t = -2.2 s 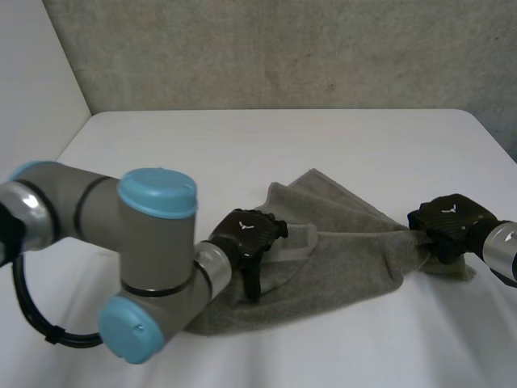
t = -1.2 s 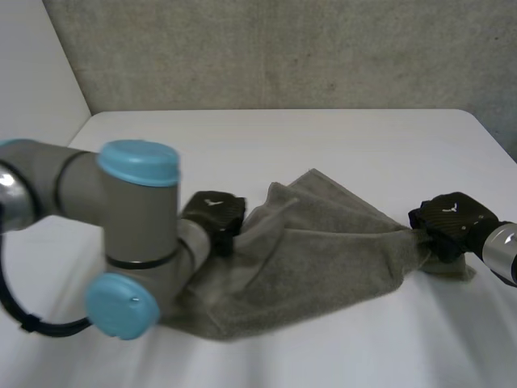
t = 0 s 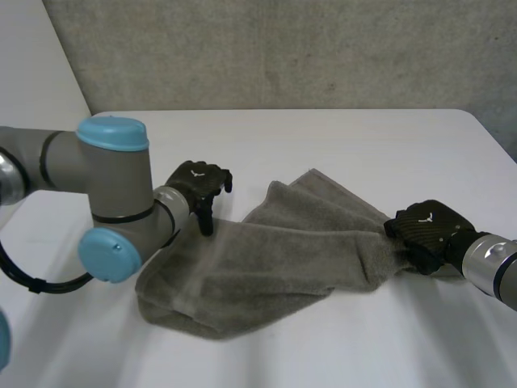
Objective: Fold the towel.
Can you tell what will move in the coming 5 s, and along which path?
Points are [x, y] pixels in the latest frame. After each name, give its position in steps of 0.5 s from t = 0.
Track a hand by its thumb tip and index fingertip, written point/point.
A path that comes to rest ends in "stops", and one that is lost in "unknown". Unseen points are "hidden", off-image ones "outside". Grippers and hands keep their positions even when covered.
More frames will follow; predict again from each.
gray towel: [281, 255] [281, 255] [281, 255] [279, 247] [282, 221] [284, 196] [287, 196] [294, 203] stops
left black-gloved robot hand: [208, 233]/[229, 190] [208, 245]/[225, 217] [208, 237]/[224, 221] [211, 200]/[221, 188] [179, 211]/[189, 196] [147, 221]/[158, 204] [129, 225]/[140, 209] [130, 228]/[141, 213] [131, 226]/[141, 210] [131, 226]/[141, 209] [136, 215]/[146, 200]
right black-gloved robot hand: [422, 269]/[389, 234] [422, 268]/[390, 234] [422, 267]/[390, 233] [397, 210]/[371, 183] [387, 230]/[359, 203] [377, 251]/[348, 223] [397, 256]/[377, 221] [408, 259]/[357, 218] [420, 275]/[386, 231] [426, 266]/[406, 243] [428, 242]/[410, 224]

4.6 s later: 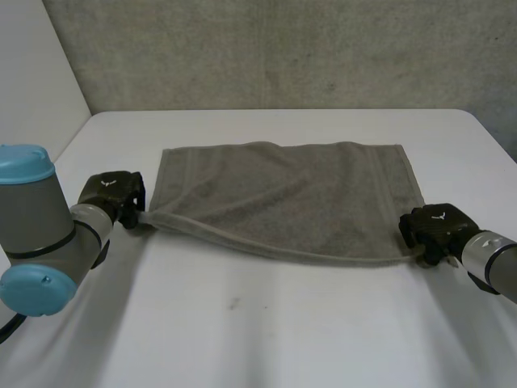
gray towel: [293, 201] [294, 207] [295, 212] [295, 216] [294, 211] [294, 209] [294, 209] [313, 212] [343, 217] [300, 219] [287, 221]
left black-gloved robot hand: [131, 226]/[141, 209] [137, 213]/[147, 197] [143, 200]/[153, 185] [151, 190]/[163, 171] [170, 192]/[186, 146] [164, 218]/[184, 154] [155, 243]/[173, 171] [153, 248]/[169, 175] [150, 249]/[166, 175] stops
right black-gloved robot hand: [427, 262]/[410, 244] [428, 237]/[410, 219] [429, 212]/[410, 193] [429, 188]/[409, 166] [421, 172]/[402, 129] [432, 218]/[408, 161] [441, 244]/[421, 206] [468, 211]/[453, 184] [514, 164]/[498, 133] [267, 234]/[241, 205] [298, 231]/[263, 189]

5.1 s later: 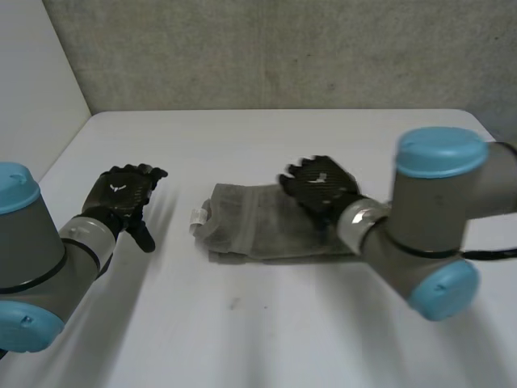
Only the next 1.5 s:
gray towel: [286, 221] [286, 221] [311, 226] [281, 227]
left black-gloved robot hand: [150, 249]/[166, 174] [153, 251]/[170, 176] [153, 241]/[168, 166] [170, 173]/[177, 86]
right black-gloved robot hand: [318, 225]/[281, 179] [371, 251]/[352, 218] [399, 226]/[376, 191] [241, 274]/[203, 247]

